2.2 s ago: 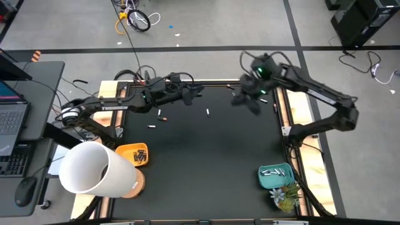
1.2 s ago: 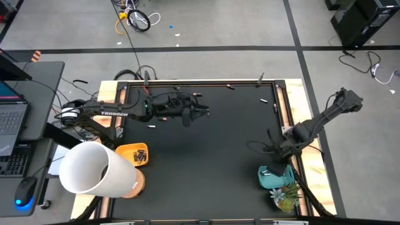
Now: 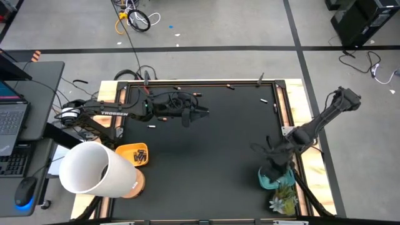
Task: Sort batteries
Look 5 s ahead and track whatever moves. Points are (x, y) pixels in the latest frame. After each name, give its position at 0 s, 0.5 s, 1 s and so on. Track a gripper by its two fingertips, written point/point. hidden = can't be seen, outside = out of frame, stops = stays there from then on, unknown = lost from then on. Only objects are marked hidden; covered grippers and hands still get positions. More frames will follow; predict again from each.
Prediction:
robot's left gripper: (209, 109)/(209, 113) (208, 107)/(209, 110) (206, 103)/(208, 106) (198, 102)/(202, 103) (185, 94)/(190, 95) (192, 91)/(196, 94) (195, 87)/(197, 92) (193, 91)/(195, 95) (199, 89)/(200, 93) (198, 93)/(199, 97) (197, 94)/(197, 97)
robot's right gripper: (271, 185)/(273, 184) (257, 149)/(258, 148) (232, 108)/(233, 107) (214, 94)/(214, 94) (210, 90)/(211, 89) (210, 92)/(210, 92) (208, 96)/(208, 96) (216, 90)/(216, 89) stops

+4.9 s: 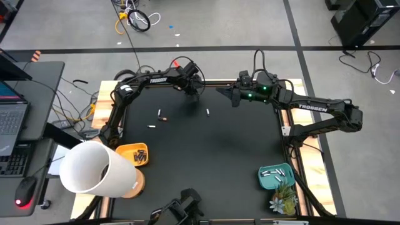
robot's left gripper: (197, 93)/(198, 98) (195, 94)/(196, 96) (207, 74)/(208, 75) (230, 70)/(230, 72) (239, 82)/(239, 84) (238, 88)/(239, 90) (243, 107)/(243, 108) (216, 98)/(216, 99) (184, 122)/(185, 123) (154, 133)/(155, 134) (139, 150)/(141, 152)
robot's right gripper: (216, 89)/(216, 89) (216, 89)/(216, 88) (225, 83)/(225, 83) (230, 89)/(231, 88) (231, 94)/(232, 92) (235, 100)/(236, 99) (234, 102)/(234, 101) (232, 104)/(232, 103) (230, 101)/(230, 100) stops

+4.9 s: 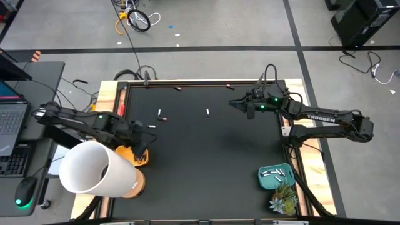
robot's left gripper: (142, 147)/(143, 148) (137, 154)/(139, 155) (143, 155)/(146, 156) (142, 155)/(147, 157) (146, 139)/(149, 140) (166, 130)/(169, 130) (179, 116)/(182, 117) (181, 114)/(182, 116) (181, 109)/(183, 110) (179, 100)/(181, 101) (178, 97)/(180, 98)
robot's right gripper: (229, 103)/(229, 102) (229, 102)/(229, 101) (229, 102)/(229, 101) (229, 101)/(229, 100) (229, 100)/(229, 98) (232, 101)/(233, 100) (236, 98)/(238, 97) (227, 91)/(230, 90) (227, 92)/(233, 90) (227, 89)/(233, 86) (228, 88)/(234, 85)

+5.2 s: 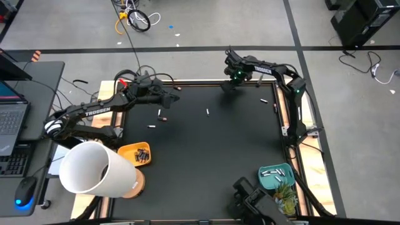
robot's right gripper: (228, 90)/(234, 87) (227, 90)/(231, 87) (223, 96)/(223, 96) (223, 97)/(223, 97) (219, 95)/(221, 93) (220, 99)/(223, 95) (222, 100)/(222, 100) (217, 95)/(217, 95) (211, 89)/(213, 88) (218, 93)/(220, 91) (225, 95)/(225, 95)

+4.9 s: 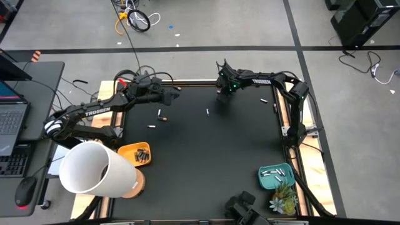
black and copper battery: (221, 92) hidden hidden hidden hidden hidden hidden hidden hidden (214, 104) (214, 104)
robot's right gripper: (224, 95)/(224, 95) (221, 96)/(221, 96) (213, 94)/(214, 93) (209, 102)/(211, 99) (211, 102)/(212, 99) (215, 104)/(215, 104) (212, 98)/(212, 98) (210, 105)/(211, 103) (214, 98)/(215, 97) (224, 108)/(225, 107) (214, 110)/(217, 105)

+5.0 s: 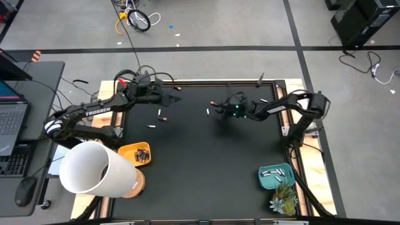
black and copper battery: (214, 104) (214, 104) (214, 104) (214, 104) (214, 104) (214, 105) (214, 106) hidden (214, 108) (206, 106) (196, 102)
robot's right gripper: (214, 110)/(217, 106) (213, 105)/(216, 100) (213, 109)/(216, 104) (216, 107)/(217, 107) (215, 104)/(215, 104) (212, 99)/(214, 97) (212, 106)/(214, 101) (217, 112)/(218, 110) (216, 112)/(216, 112) (212, 108)/(213, 107) (196, 102)/(197, 101)

